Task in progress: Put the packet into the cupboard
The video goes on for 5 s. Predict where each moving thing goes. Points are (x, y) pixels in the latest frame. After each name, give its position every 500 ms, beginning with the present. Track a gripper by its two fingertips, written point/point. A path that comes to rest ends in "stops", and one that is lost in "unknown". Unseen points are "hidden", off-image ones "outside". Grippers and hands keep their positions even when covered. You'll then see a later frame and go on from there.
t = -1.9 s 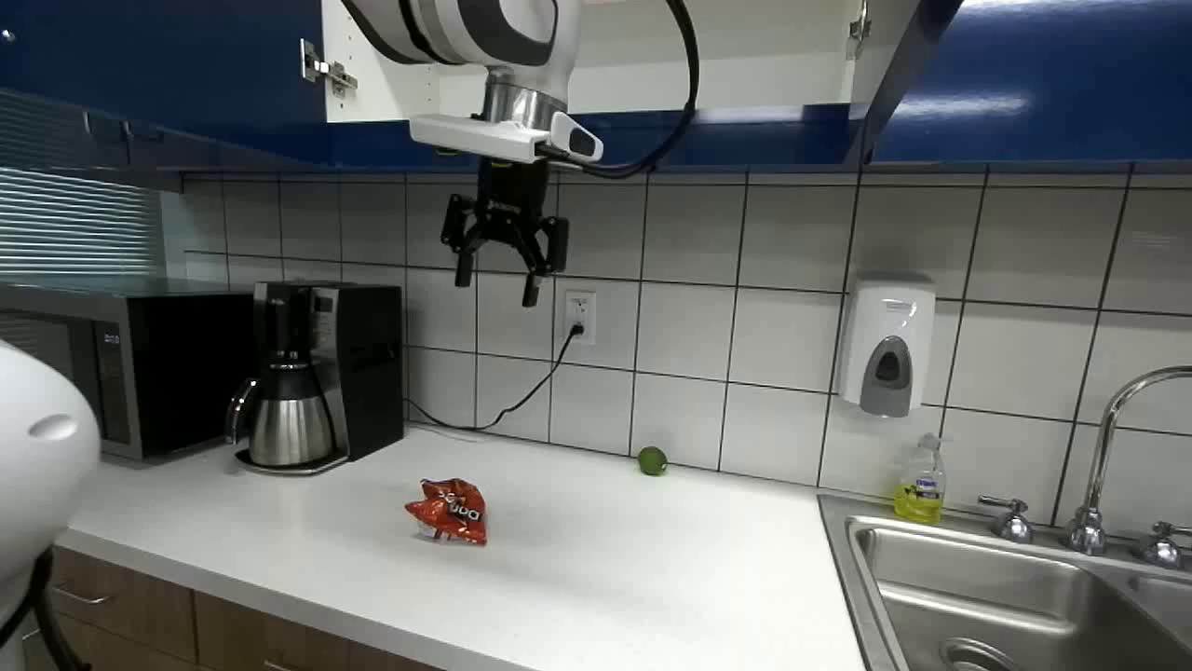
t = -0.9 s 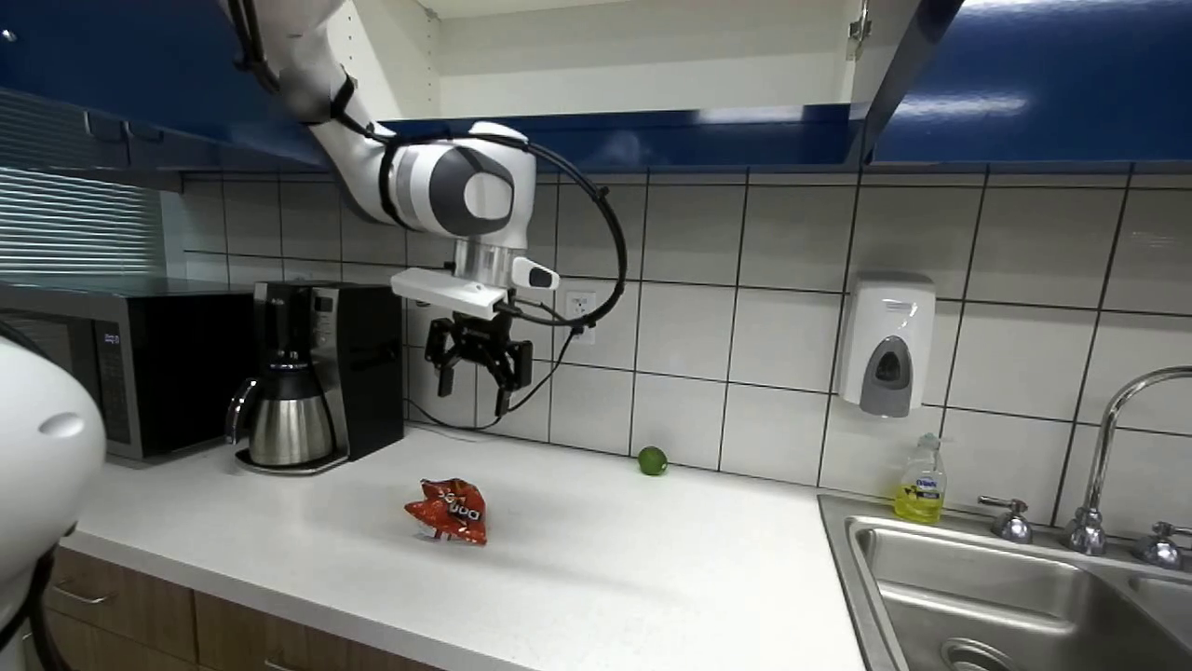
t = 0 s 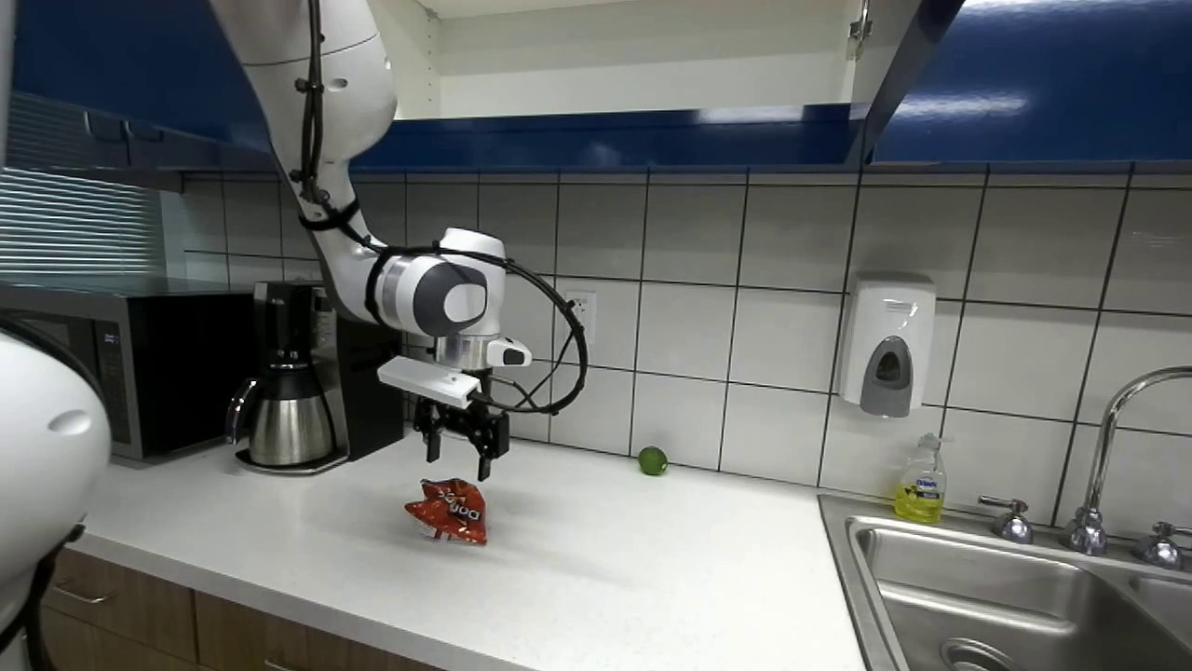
red chip packet: (451, 511) (451, 511) (451, 511) (451, 511) (449, 511) (449, 511) (450, 511) (451, 513) (452, 514) (446, 490) (438, 457)
gripper: (483, 477)/(434, 462) (485, 485)/(439, 470) (485, 493)/(441, 477) (491, 496)/(449, 481) (491, 500)/(450, 486) (488, 501)/(448, 487) (483, 500)/(454, 490) (469, 501)/(465, 499) (466, 502)/(466, 502) (466, 489)/(465, 488) (458, 458)/(457, 458)

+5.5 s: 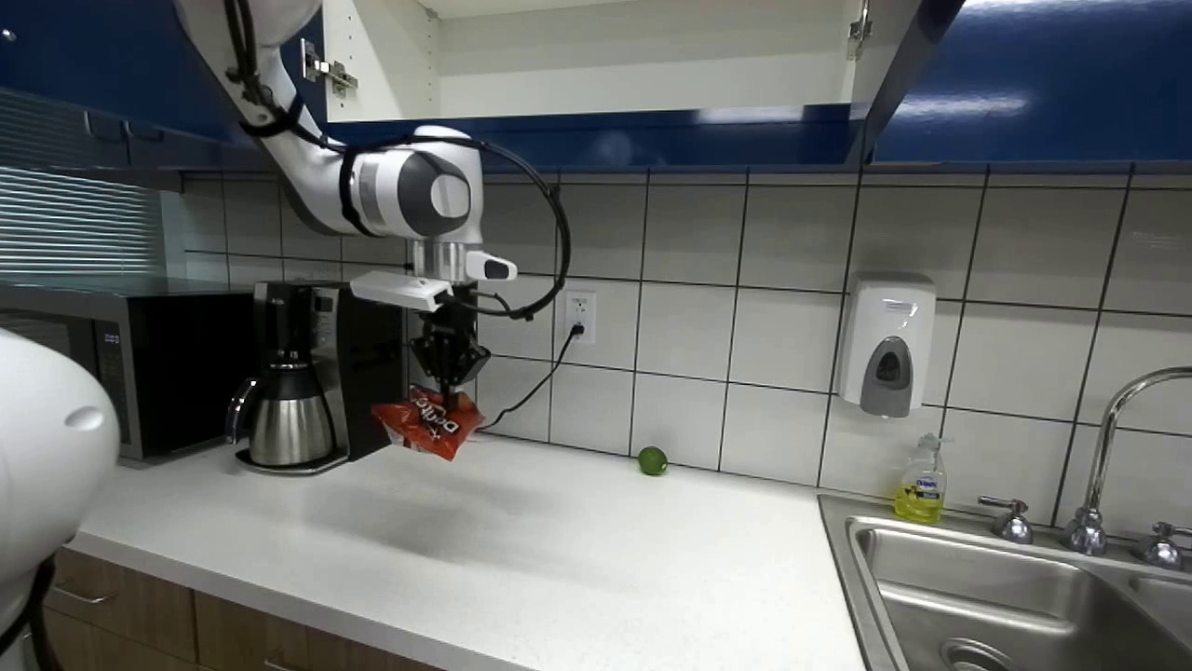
red chip packet: (428, 421) (426, 313) (423, 204) (421, 98) (431, 41) (466, 46) (492, 68) (510, 90) (518, 101) stops
gripper: (451, 410)/(450, 410) (441, 328)/(440, 328) (446, 199)/(445, 199) (444, 82)/(443, 82) (453, 20)/(453, 20) (483, 29)/(482, 29) (506, 52)/(506, 52) (525, 78)/(525, 78) (536, 89)/(529, 88) (551, 76)/(517, 73) (553, 49)/(507, 45)

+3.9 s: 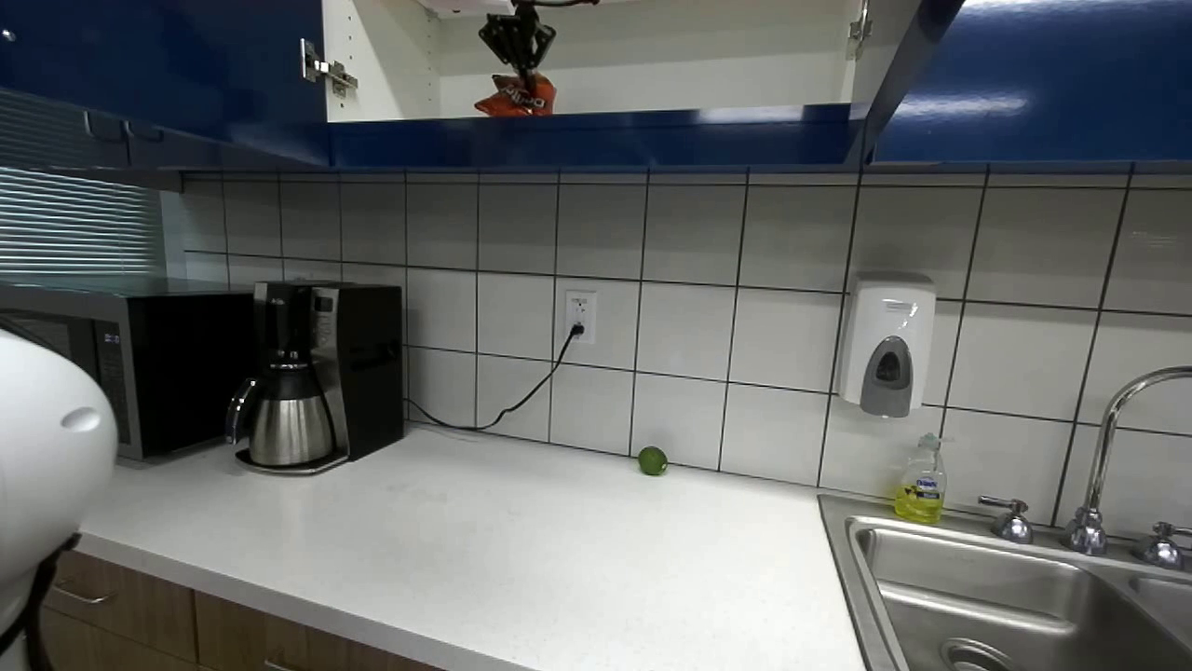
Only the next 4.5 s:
gripper: (532, 88)/(531, 88) (547, 81)/(521, 78) (554, 58)/(509, 54) (546, 19)/(498, 13) outside (510, 28)/(454, 22) (497, 92)/(437, 85) (483, 171)/(417, 159) (470, 248)/(399, 232) (471, 283)/(398, 267)

